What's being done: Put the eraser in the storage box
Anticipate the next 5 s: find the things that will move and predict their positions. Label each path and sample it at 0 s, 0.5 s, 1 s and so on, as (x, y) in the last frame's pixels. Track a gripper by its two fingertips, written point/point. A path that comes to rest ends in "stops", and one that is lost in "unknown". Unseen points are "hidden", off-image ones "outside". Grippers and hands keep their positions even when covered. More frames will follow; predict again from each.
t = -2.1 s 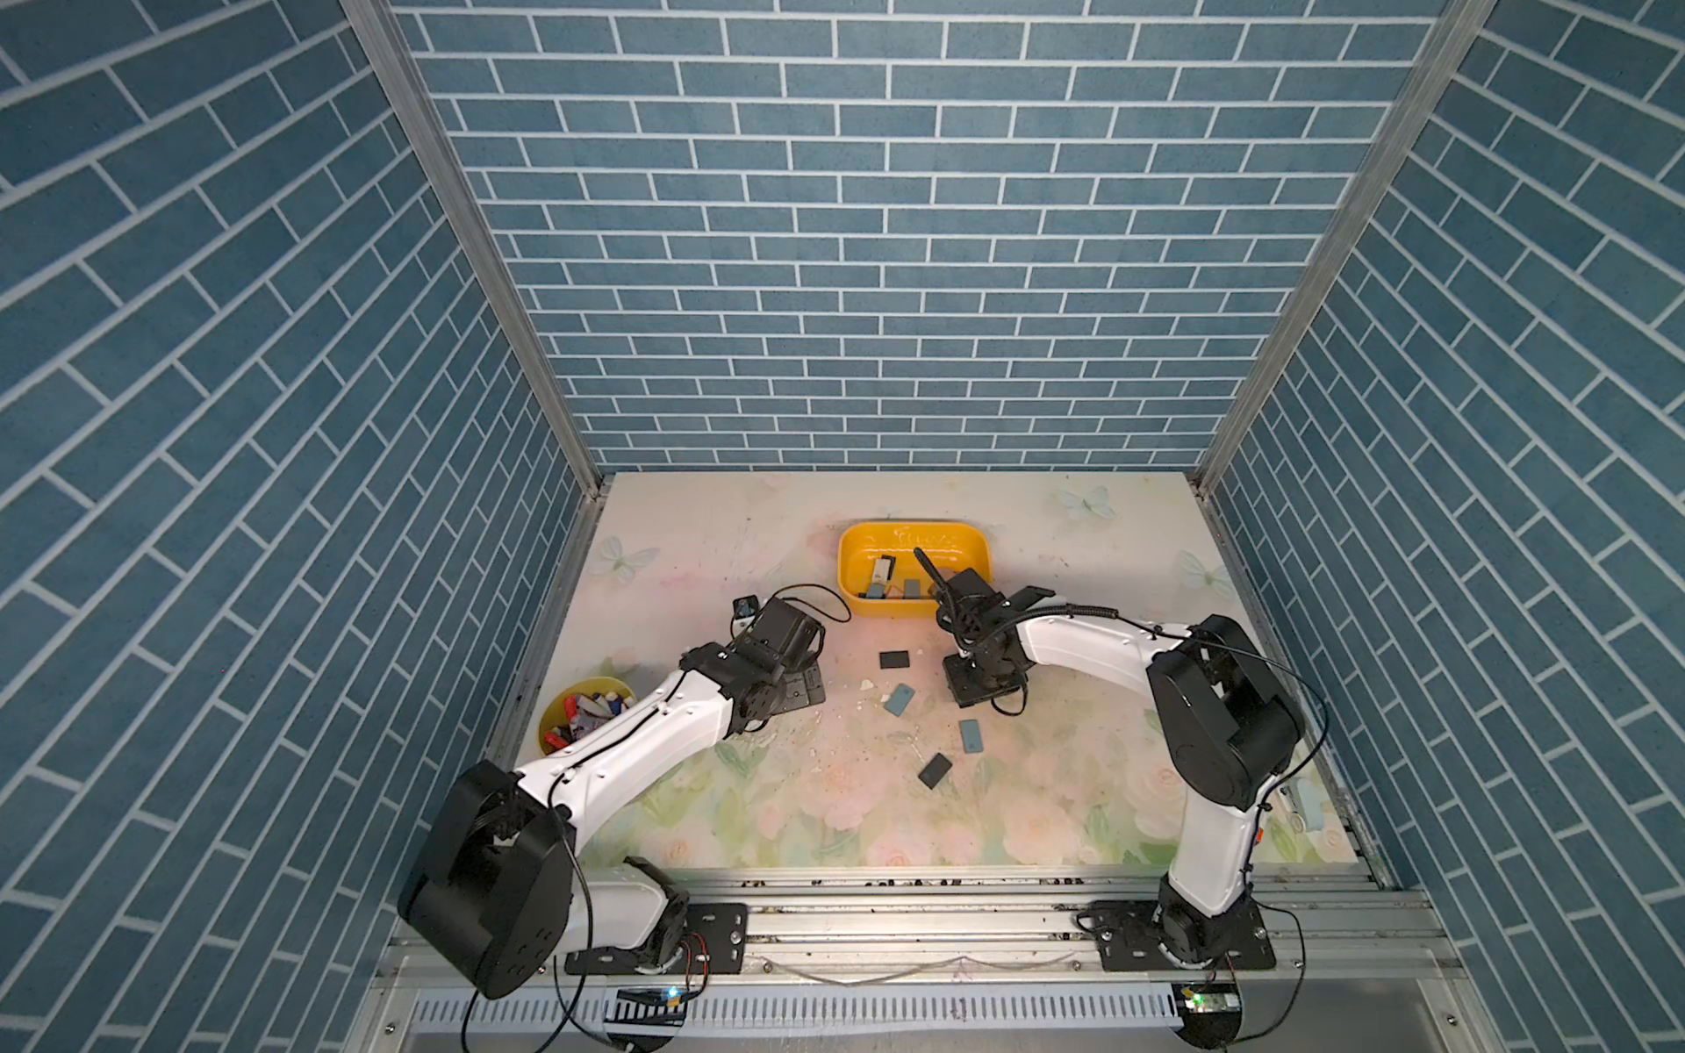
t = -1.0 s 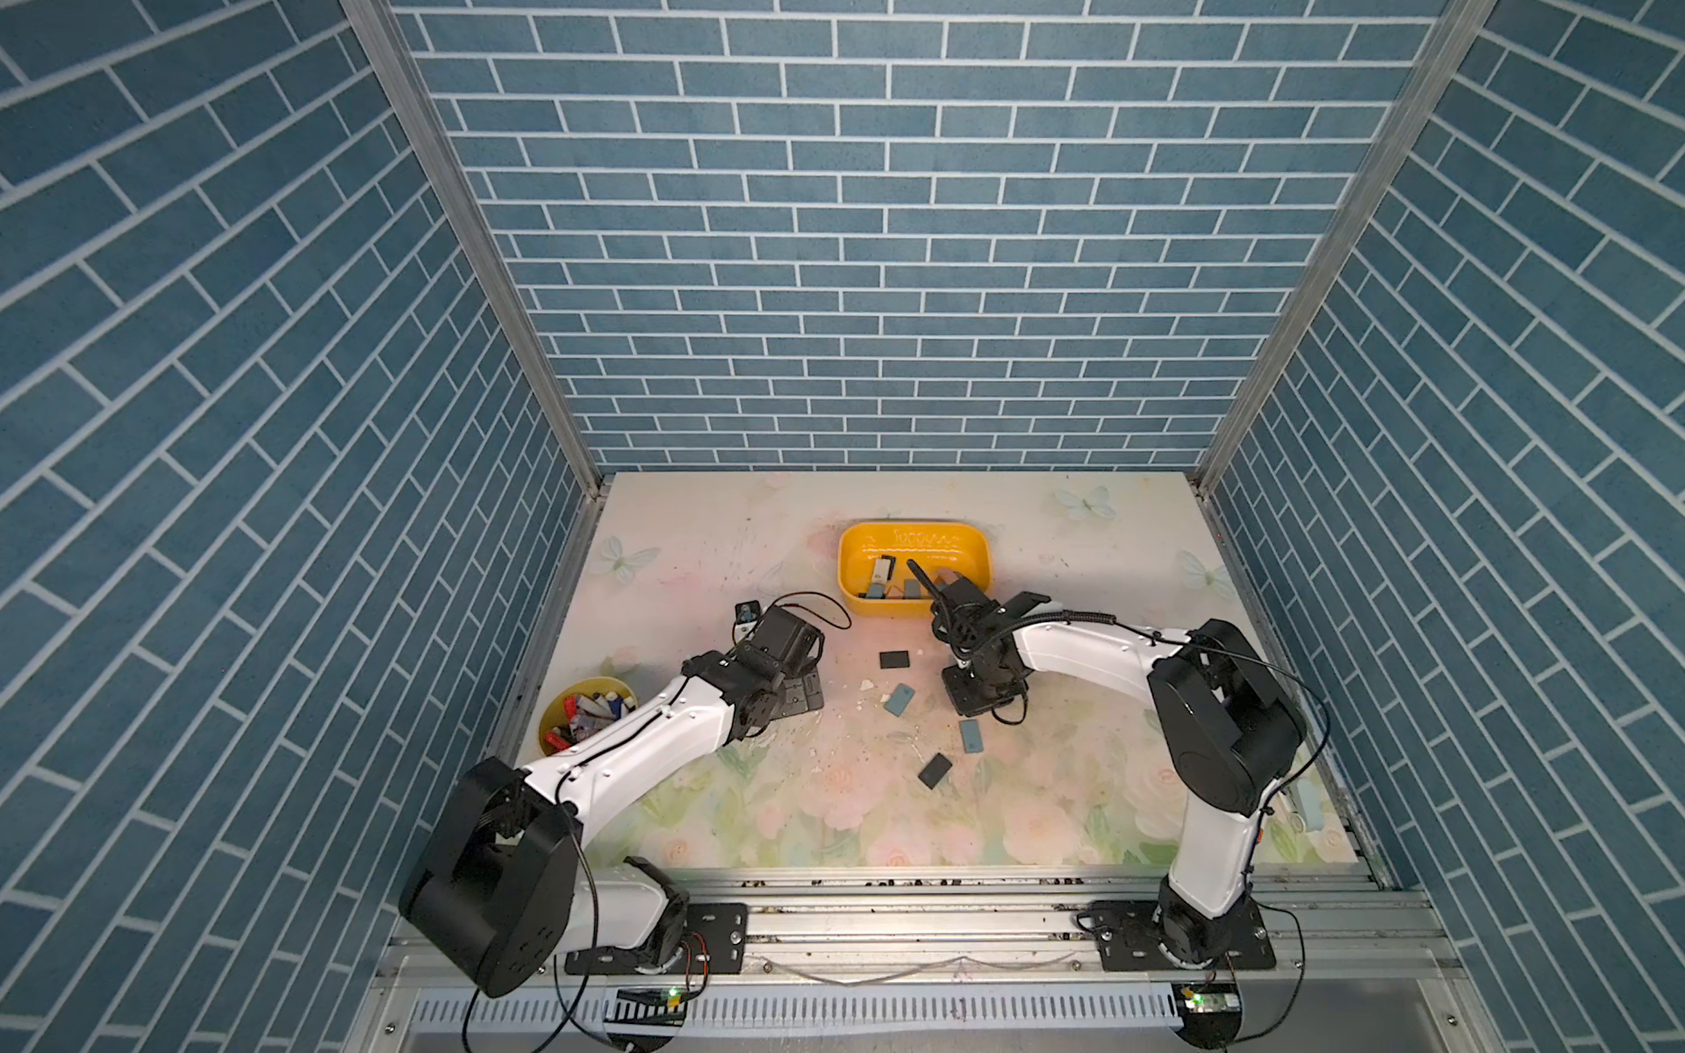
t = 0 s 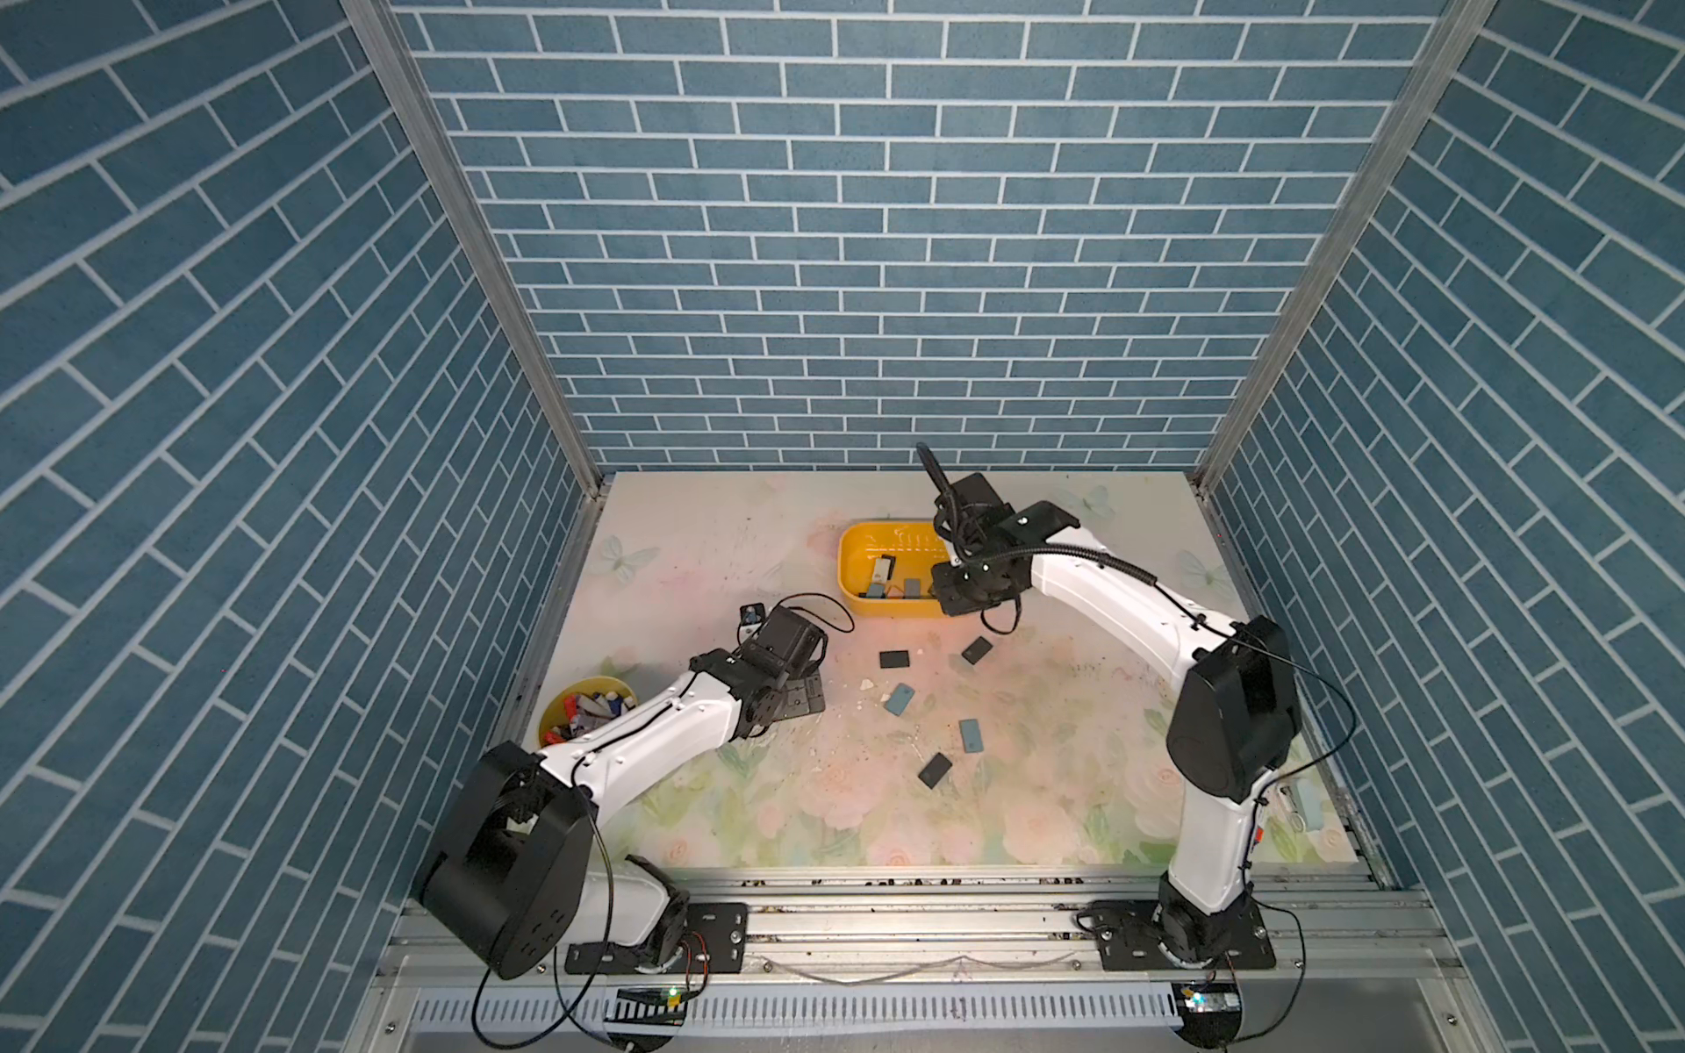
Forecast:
robot's left gripper: (742, 701)/(806, 690) (748, 703)/(811, 694) (758, 707)/(820, 700) (798, 699)/(860, 701) (858, 685)/(917, 702) (872, 697)/(920, 715) (888, 696)/(920, 707) (882, 708)/(909, 717) (883, 706)/(907, 714) (890, 705)/(905, 711) (869, 722)/(880, 726)
robot's right gripper: (948, 602)/(960, 599) (950, 585)/(961, 584) (945, 584)/(971, 581) (974, 576)/(1011, 571) (1034, 632)/(1080, 629) (1052, 652)/(1102, 653) (1043, 660)/(1094, 660) (1039, 663)/(1089, 663) (1035, 668)/(1086, 667) (1025, 697)/(1075, 693) (994, 713)/(1042, 707)

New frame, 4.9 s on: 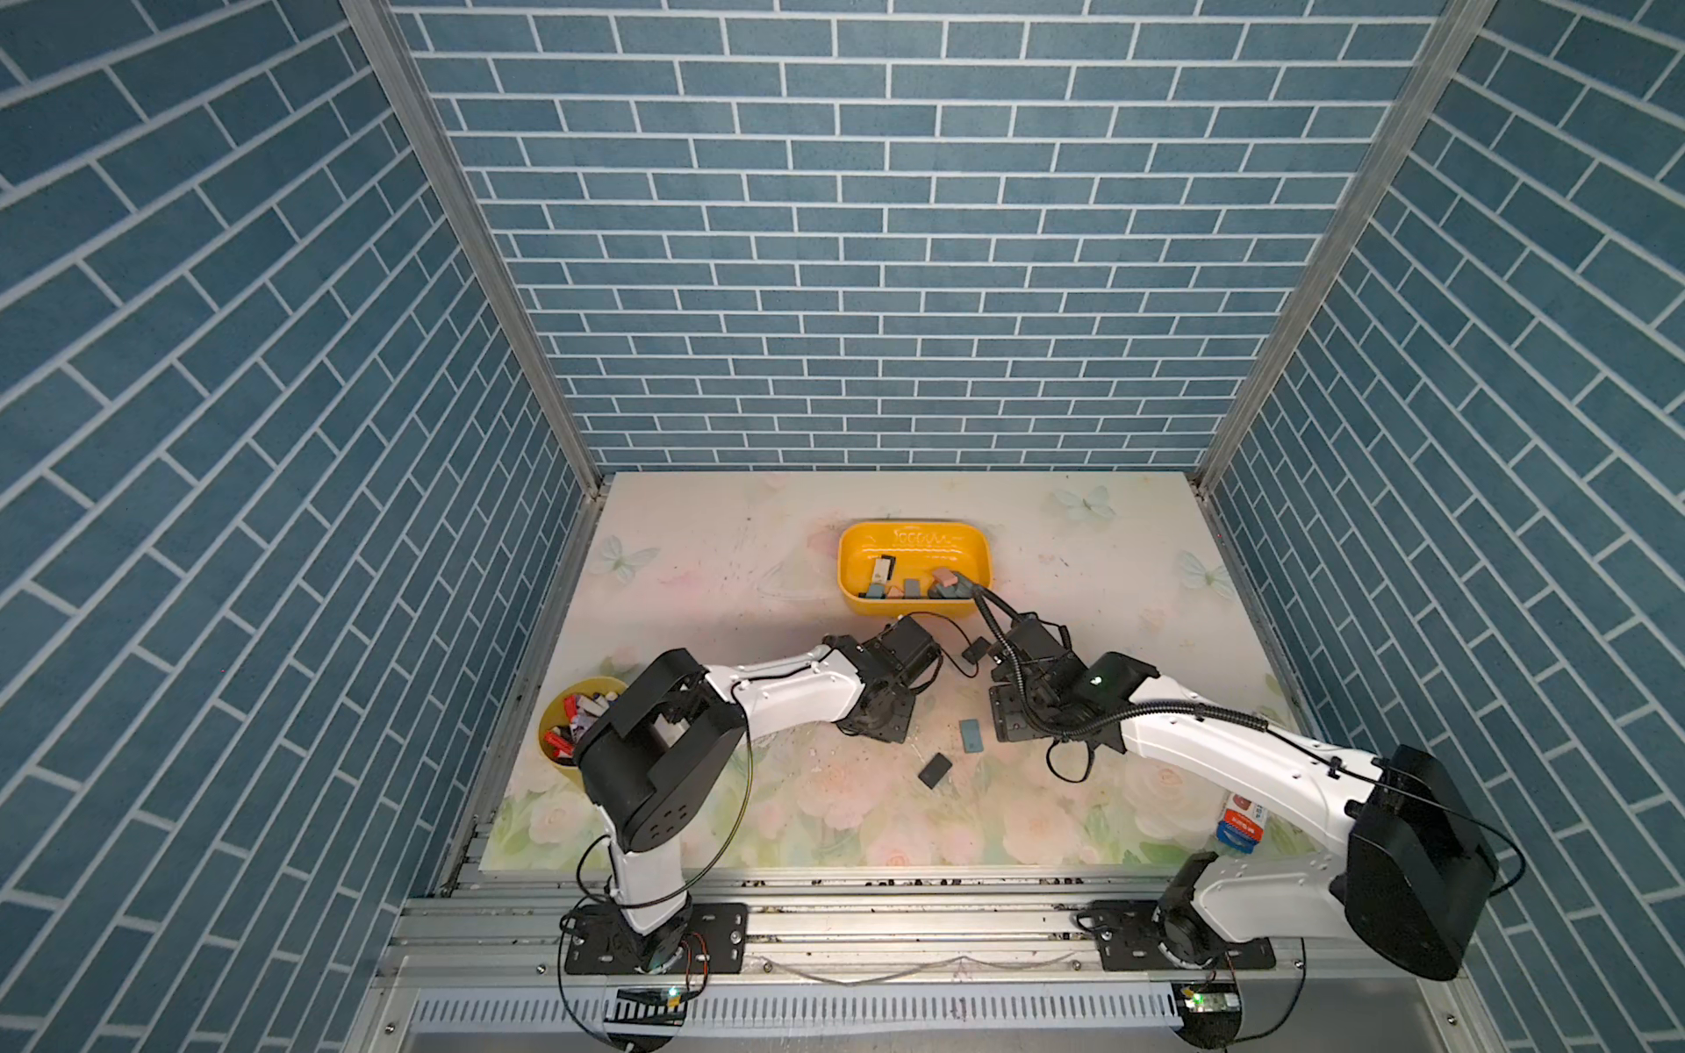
robot's left gripper: (875, 721)/(886, 725) (842, 711)/(854, 713) (836, 648)/(848, 649) (855, 590)/(867, 590) (869, 573)/(880, 573) (878, 576)/(889, 577) (875, 583)/(892, 585) (869, 585)/(904, 588) (866, 553)/(911, 554) (831, 588)/(878, 584) (813, 644)/(861, 639)
robot's right gripper: (999, 712)/(1047, 706) (975, 718)/(1020, 713) (961, 718)/(1003, 715) (959, 729)/(996, 726) (956, 733)/(989, 730) (954, 741)/(981, 738) (957, 740)/(976, 738) (960, 739)/(974, 737) (963, 740)/(977, 738) (976, 716)/(990, 714) (985, 654)/(999, 653)

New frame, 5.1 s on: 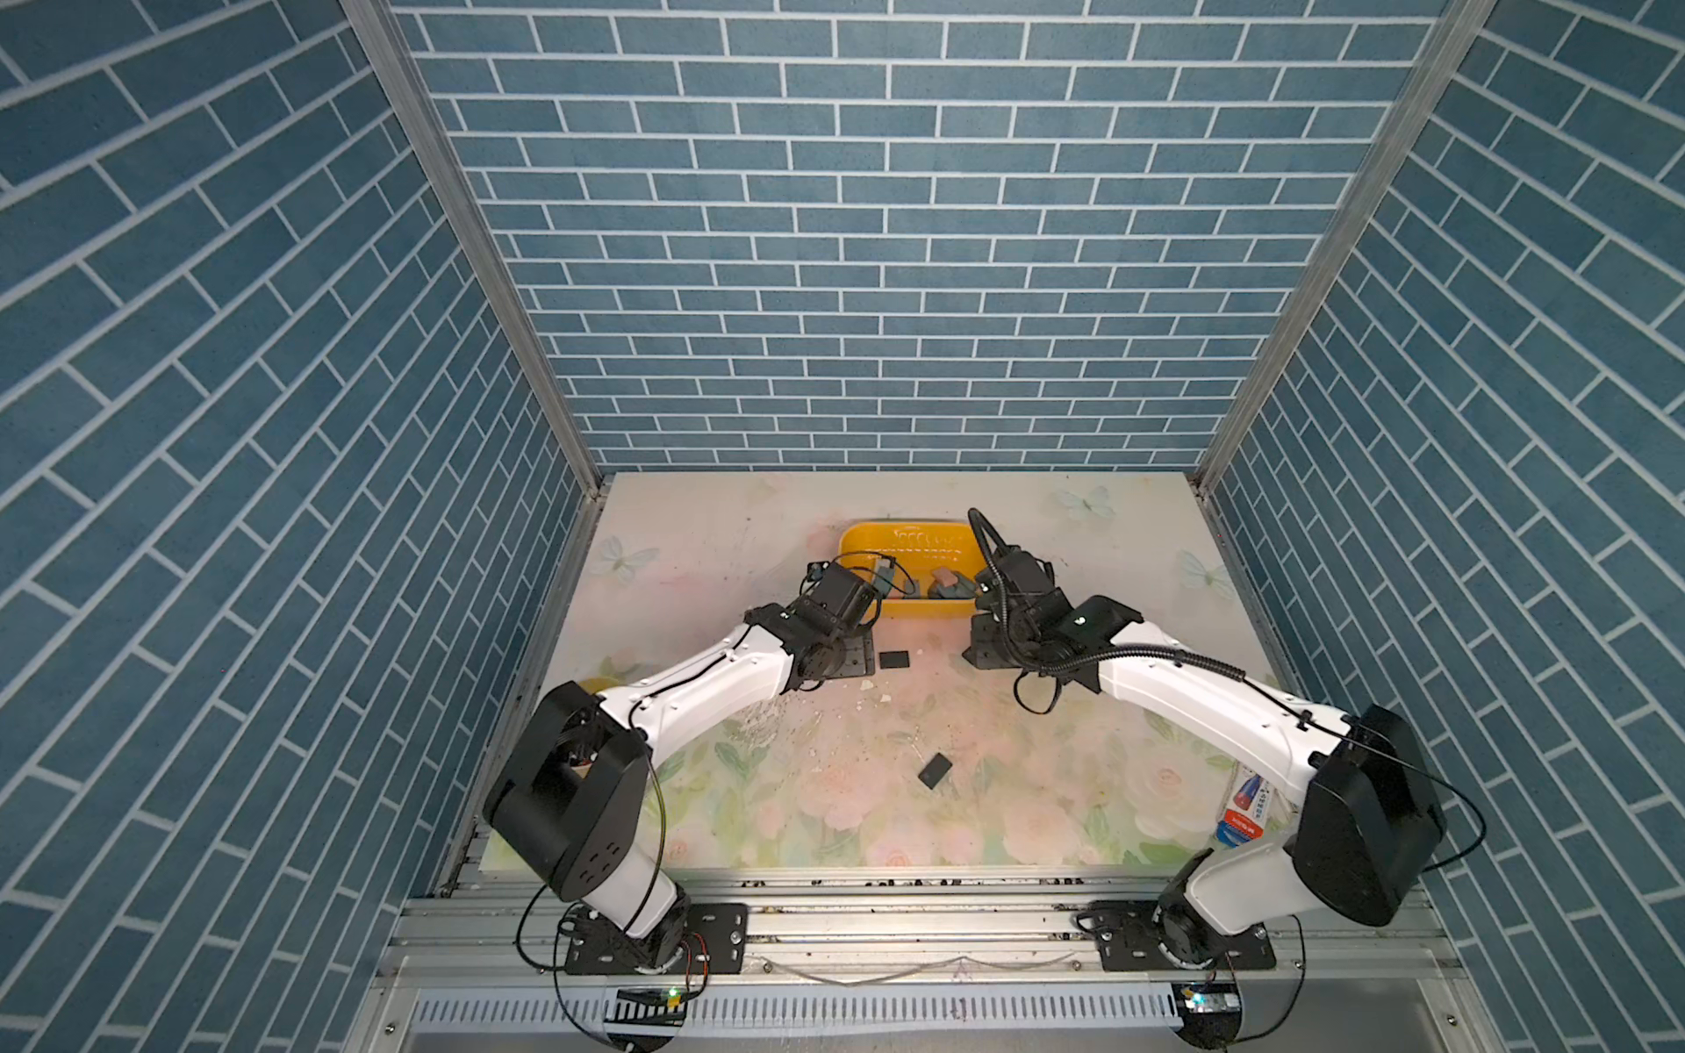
robot's left gripper: (814, 655)/(862, 652) (826, 714)/(876, 717) (835, 746)/(884, 752) (831, 761)/(881, 768) (832, 763)/(882, 770) (854, 755)/(904, 770) (886, 753)/(933, 780) (900, 757)/(946, 789) (903, 758)/(955, 779) (916, 761)/(968, 768) (924, 768)/(961, 770)
robot's right gripper: (981, 639)/(995, 638) (961, 576)/(974, 576) (949, 572)/(960, 572) (946, 580)/(960, 580) (936, 581)/(969, 581) (982, 560)/(1032, 558) (1044, 629)/(1099, 629) (1055, 637)/(1111, 639) (1056, 646)/(1111, 648) stops

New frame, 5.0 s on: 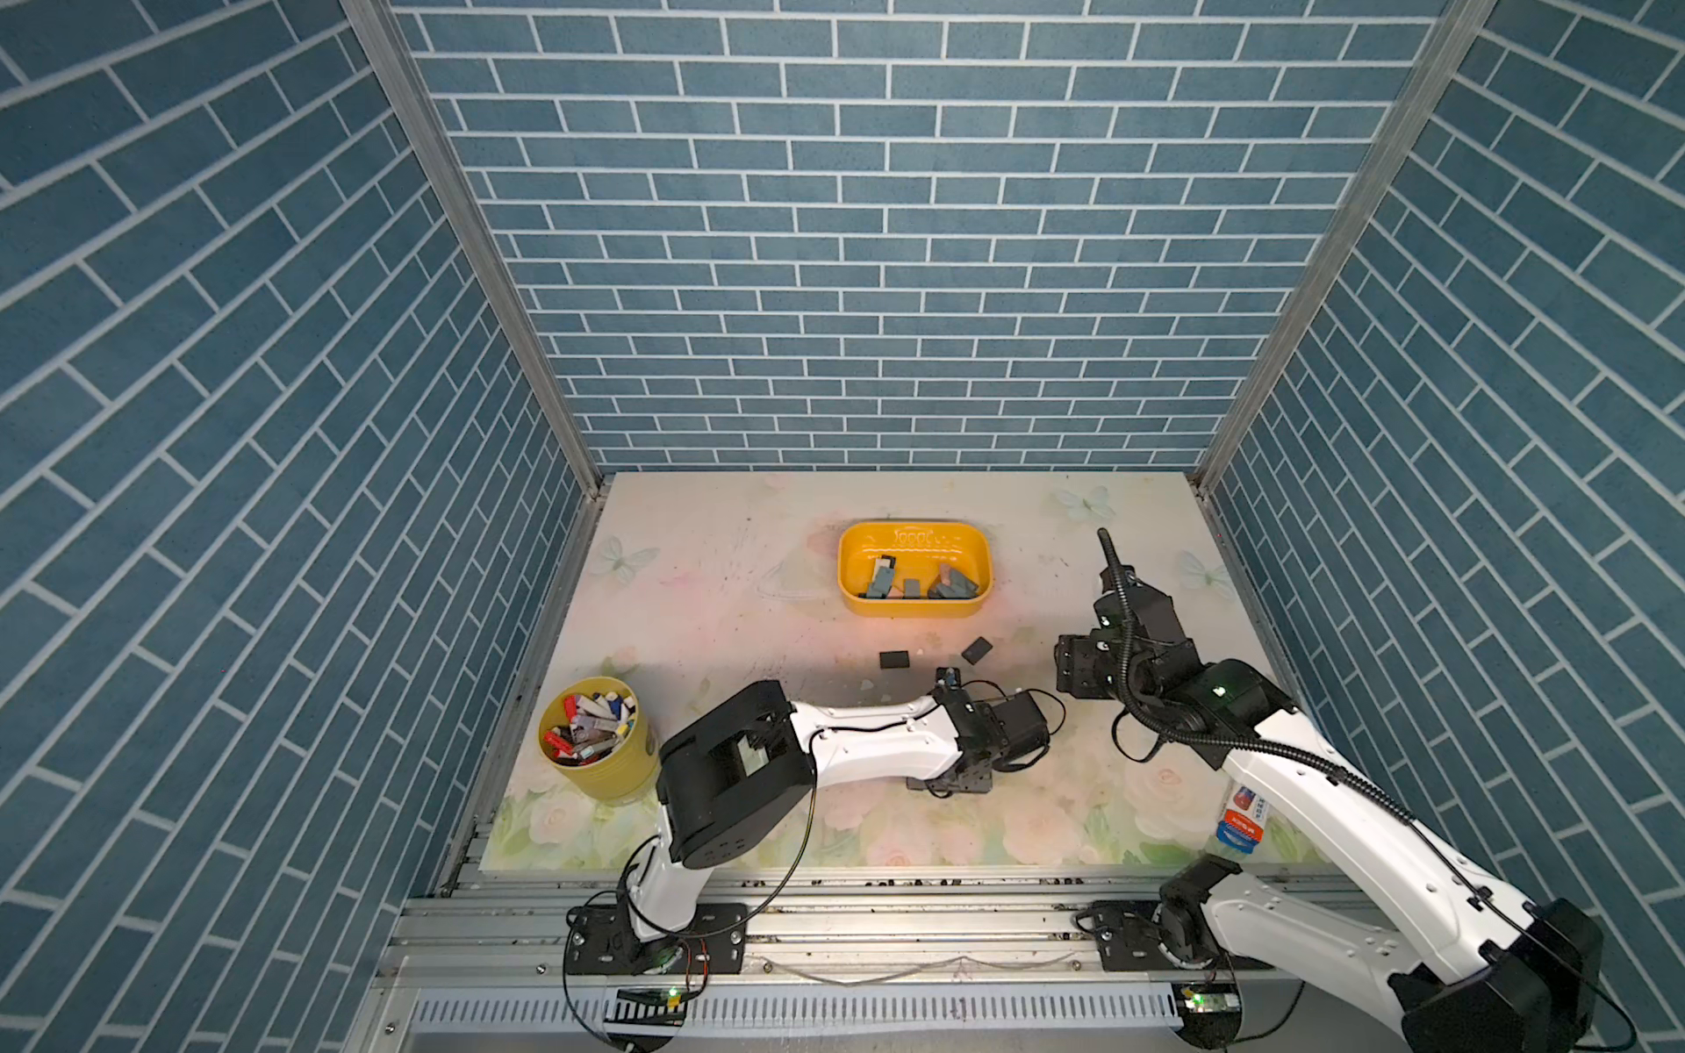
robot's left gripper: (924, 768)/(961, 770) (930, 768)/(950, 769) (921, 762)/(933, 763) (878, 698)/(890, 699) (844, 617)/(856, 616) (862, 568)/(874, 568) (875, 553)/(886, 553) (868, 566)/(888, 566) (859, 567)/(895, 568) (841, 550)/(892, 549) (814, 567)/(868, 561)
robot's right gripper: (1057, 651)/(1110, 653) (1055, 652)/(1108, 653) (1040, 666)/(1091, 668) (995, 651)/(1040, 654) (968, 643)/(1008, 648) (964, 643)/(998, 650) (964, 644)/(992, 651) (967, 647)/(988, 652) (972, 646)/(985, 650) (974, 648)/(986, 651) (994, 659)/(1006, 662)

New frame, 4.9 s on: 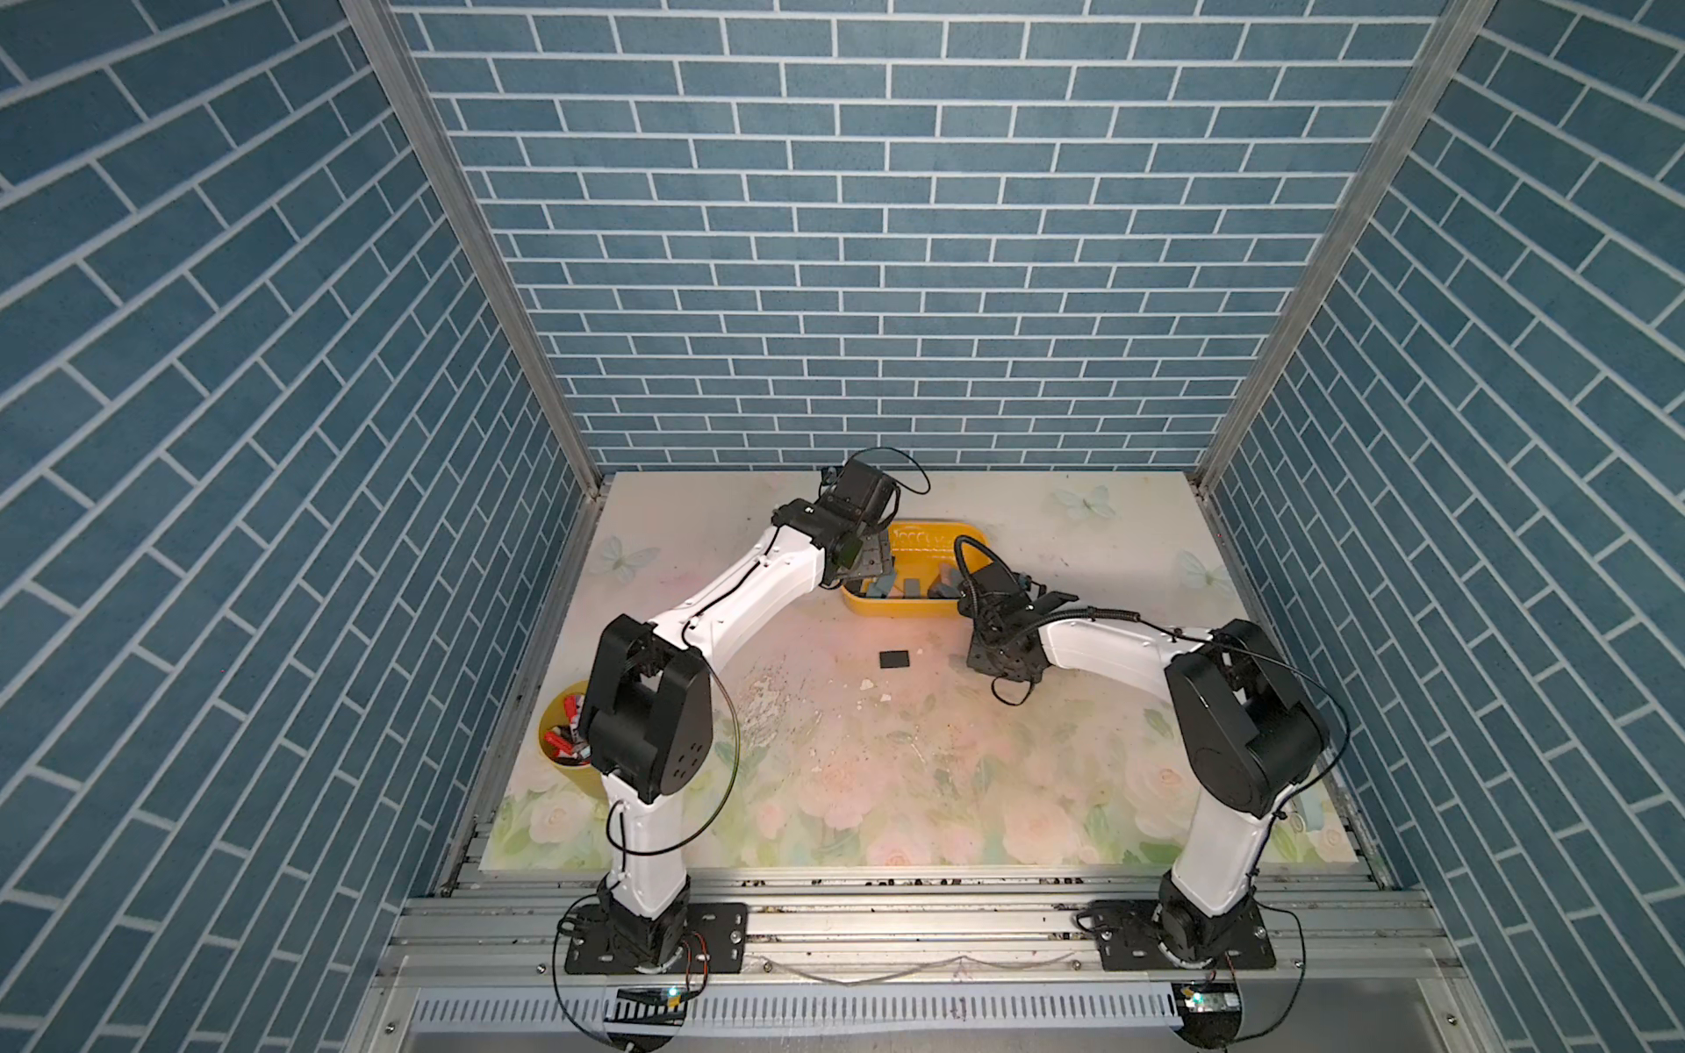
robot's left gripper: (819, 561)/(873, 556) (805, 582)/(859, 574) (793, 596)/(849, 587) (776, 649)/(832, 639) (775, 686)/(830, 677) (788, 700)/(844, 694) (806, 694)/(861, 688) (840, 670)/(891, 658) (864, 660)/(912, 655) (872, 661)/(912, 661) (881, 663)/(913, 663)
robot's right gripper: (991, 659)/(1004, 662) (1003, 655)/(1015, 658) (1011, 650)/(1024, 652) (981, 601)/(994, 603) (946, 561)/(957, 563) (938, 573)/(949, 574) (935, 571)/(965, 573) (994, 564)/(1031, 567) (1026, 599)/(1065, 602) stops

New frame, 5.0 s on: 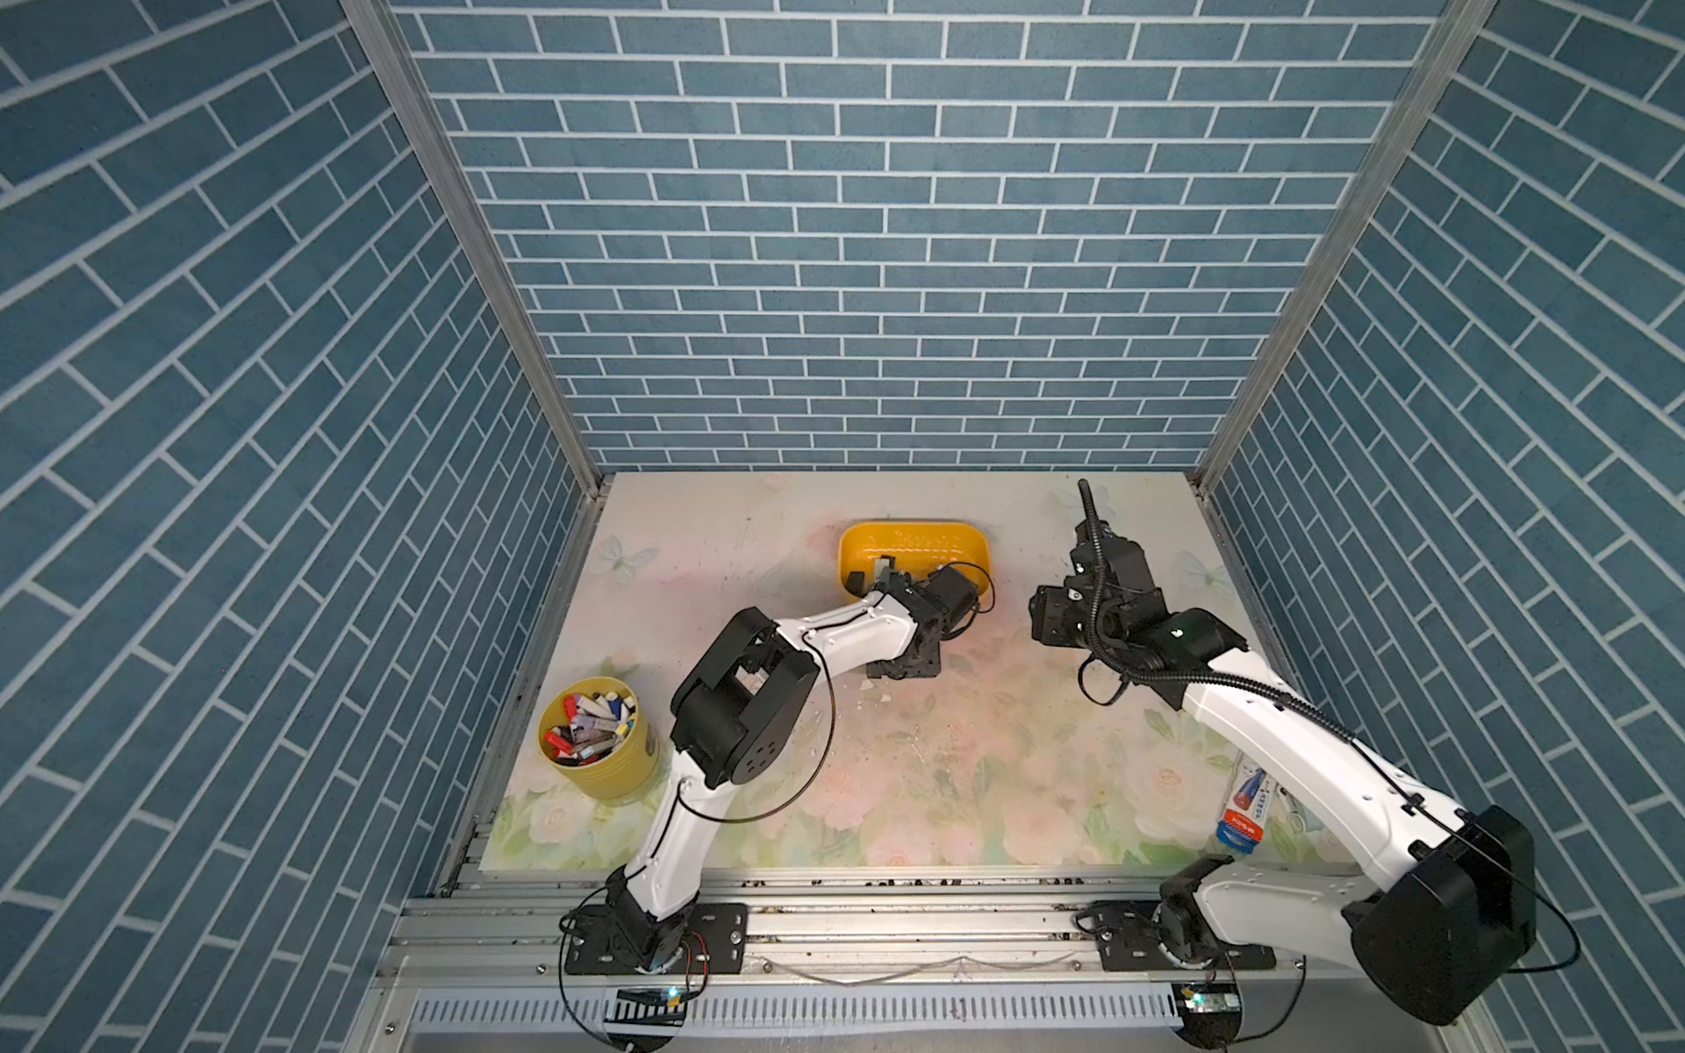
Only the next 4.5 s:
robot's left gripper: (881, 663)/(913, 663) (881, 662)/(907, 662) (876, 663)/(900, 663) (876, 658)/(900, 657) (876, 661)/(900, 661) (884, 626)/(909, 626) (878, 564)/(903, 565) (872, 567)/(907, 569) (849, 575)/(903, 579) (787, 608)/(854, 607)
robot's right gripper: (1031, 603)/(1070, 607) (1028, 603)/(1066, 607) (1027, 604)/(1065, 607) (1026, 603)/(1064, 607) (1025, 604)/(1064, 607) (1026, 607)/(1064, 610) (1029, 611)/(1067, 614) (1030, 610)/(1069, 614) (1039, 607)/(1086, 612) (1061, 601)/(1132, 612)

